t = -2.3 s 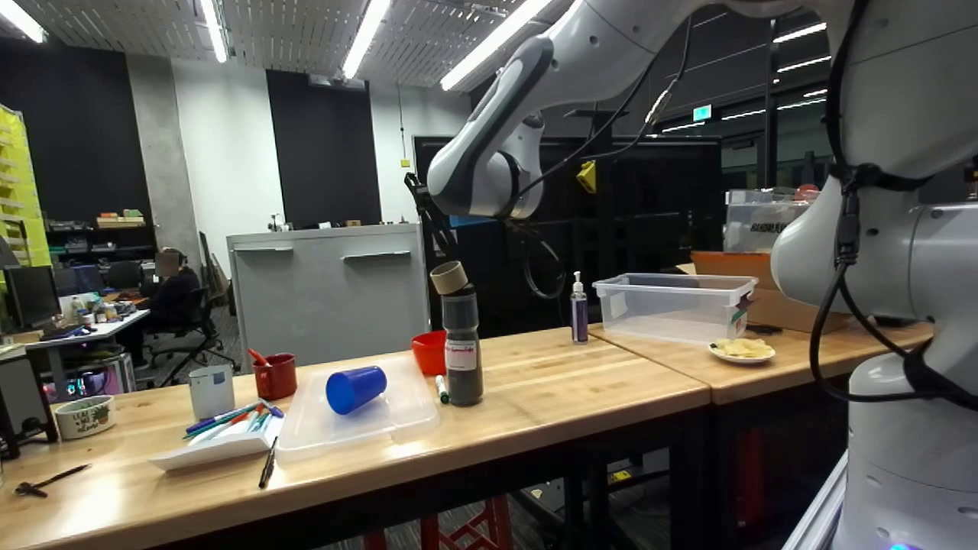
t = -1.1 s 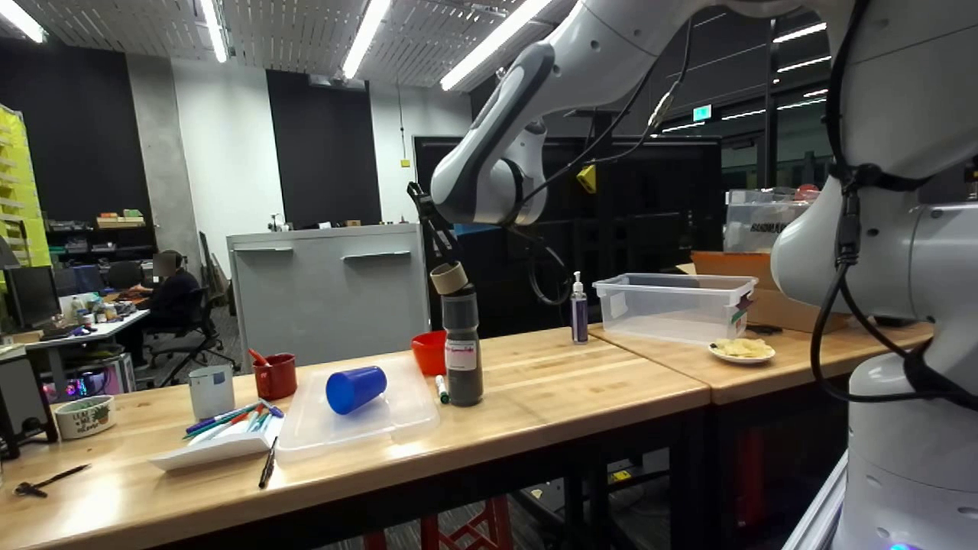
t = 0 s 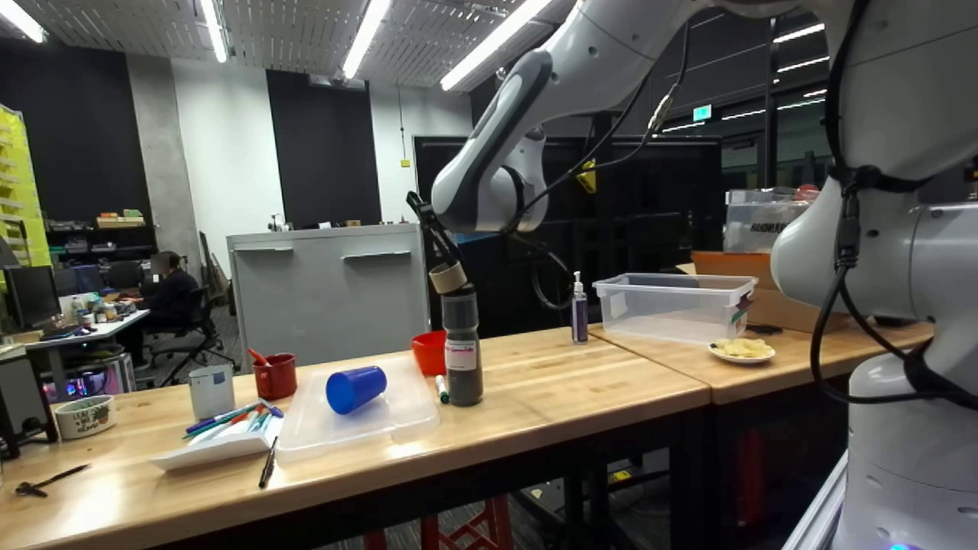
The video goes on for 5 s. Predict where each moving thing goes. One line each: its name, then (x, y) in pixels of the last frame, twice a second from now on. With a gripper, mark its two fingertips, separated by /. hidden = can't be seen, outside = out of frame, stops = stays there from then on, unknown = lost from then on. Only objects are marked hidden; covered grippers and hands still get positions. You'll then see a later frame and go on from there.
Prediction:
brown tape roll: (448, 277) (443, 271) (440, 257) (447, 238) (464, 230) (482, 229) (497, 236) (512, 246) (527, 257) stops
black tongs: (434, 231) (428, 221) (427, 207) (440, 190) (463, 183) (486, 183) (505, 190) (523, 201) (541, 211) stops
gripper: (434, 227)/(423, 229) (428, 217)/(416, 218) (424, 206)/(412, 207) (443, 184)/(431, 184) (466, 181)/(455, 180) (491, 186)/(480, 184) (512, 195)/(502, 192) (531, 212)/(521, 209) (546, 224)/(536, 222) stops

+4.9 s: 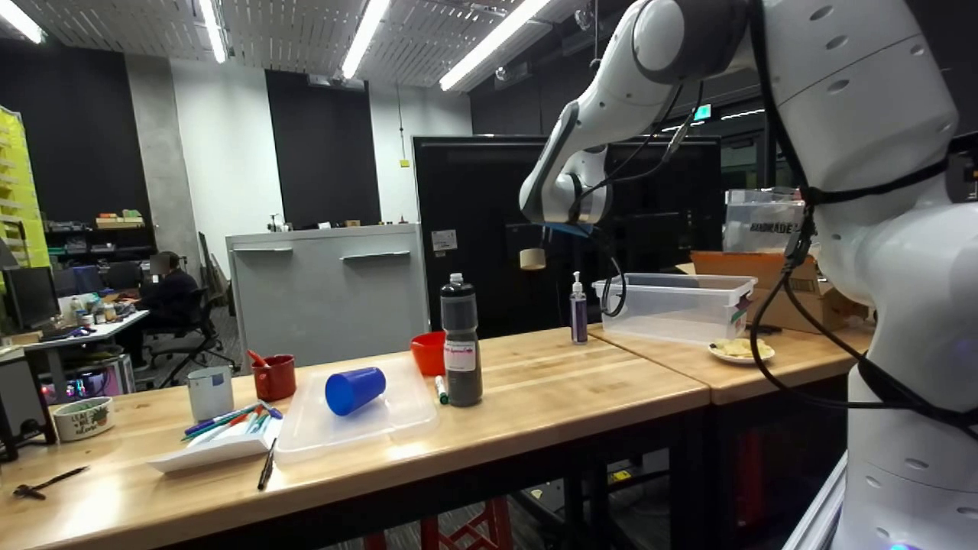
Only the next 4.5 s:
brown tape roll: (532, 258) (533, 260) (557, 301) (582, 346) (587, 354) stops
black tongs: (547, 212) (547, 214) (539, 269) (530, 329) hidden hidden hidden hidden hidden hidden

